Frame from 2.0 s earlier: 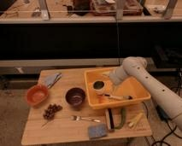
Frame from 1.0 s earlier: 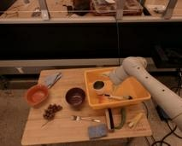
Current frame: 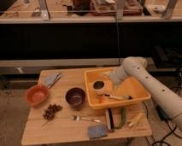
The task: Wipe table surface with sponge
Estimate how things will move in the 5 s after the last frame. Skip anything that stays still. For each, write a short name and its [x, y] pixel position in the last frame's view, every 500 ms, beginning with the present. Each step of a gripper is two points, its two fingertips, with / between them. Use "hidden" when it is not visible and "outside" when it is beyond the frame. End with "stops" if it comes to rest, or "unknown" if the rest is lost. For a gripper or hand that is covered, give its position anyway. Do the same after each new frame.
robot's right gripper: [110, 91]/[100, 75] [110, 91]/[100, 75] [110, 91]/[100, 75] [111, 90]/[98, 75] [112, 90]/[98, 75] [114, 102]/[99, 86] [116, 120]/[99, 101] [116, 121]/[99, 102] [111, 132]/[96, 112] [105, 137]/[92, 117] [103, 138]/[91, 119]

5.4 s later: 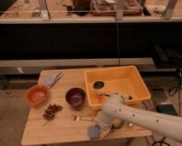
blue sponge: [98, 131] [97, 131] [95, 131] [95, 132] [86, 131] [70, 128] [66, 129] [59, 133] [57, 132] [58, 127] [60, 122]
robot's right gripper: [101, 135]/[94, 123] [100, 135]/[93, 123] [98, 133]/[93, 125] [95, 129]/[95, 127] [85, 126]/[85, 125] [70, 123]/[69, 122] [66, 123]/[65, 122] [57, 128]/[56, 127] [56, 131]/[55, 130] [63, 125]/[62, 124] [59, 116]/[58, 115]

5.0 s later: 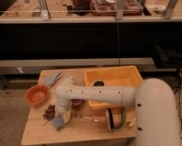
blue sponge: [60, 122] [48, 124] [46, 132] [54, 133] [63, 128] [62, 124] [53, 125] [49, 134] [54, 139] [61, 139] [67, 138]
robot's right gripper: [59, 116]/[58, 115] [47, 115]/[46, 114] [42, 128]/[41, 127] [56, 133]/[54, 132] [65, 126]/[64, 125] [63, 117]/[62, 116] [50, 118]/[49, 117] [46, 130]/[45, 130] [57, 135]/[56, 134] [66, 133]/[65, 132] [67, 133]/[66, 132]

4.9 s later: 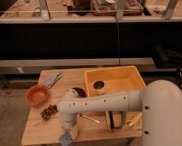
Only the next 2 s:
blue sponge: [67, 138] [67, 138] [67, 136] [67, 133] [68, 130]
robot's right gripper: [67, 133]/[66, 132] [67, 133]/[66, 132] [67, 133]/[66, 132] [67, 131]/[66, 130] [67, 129]/[66, 128]

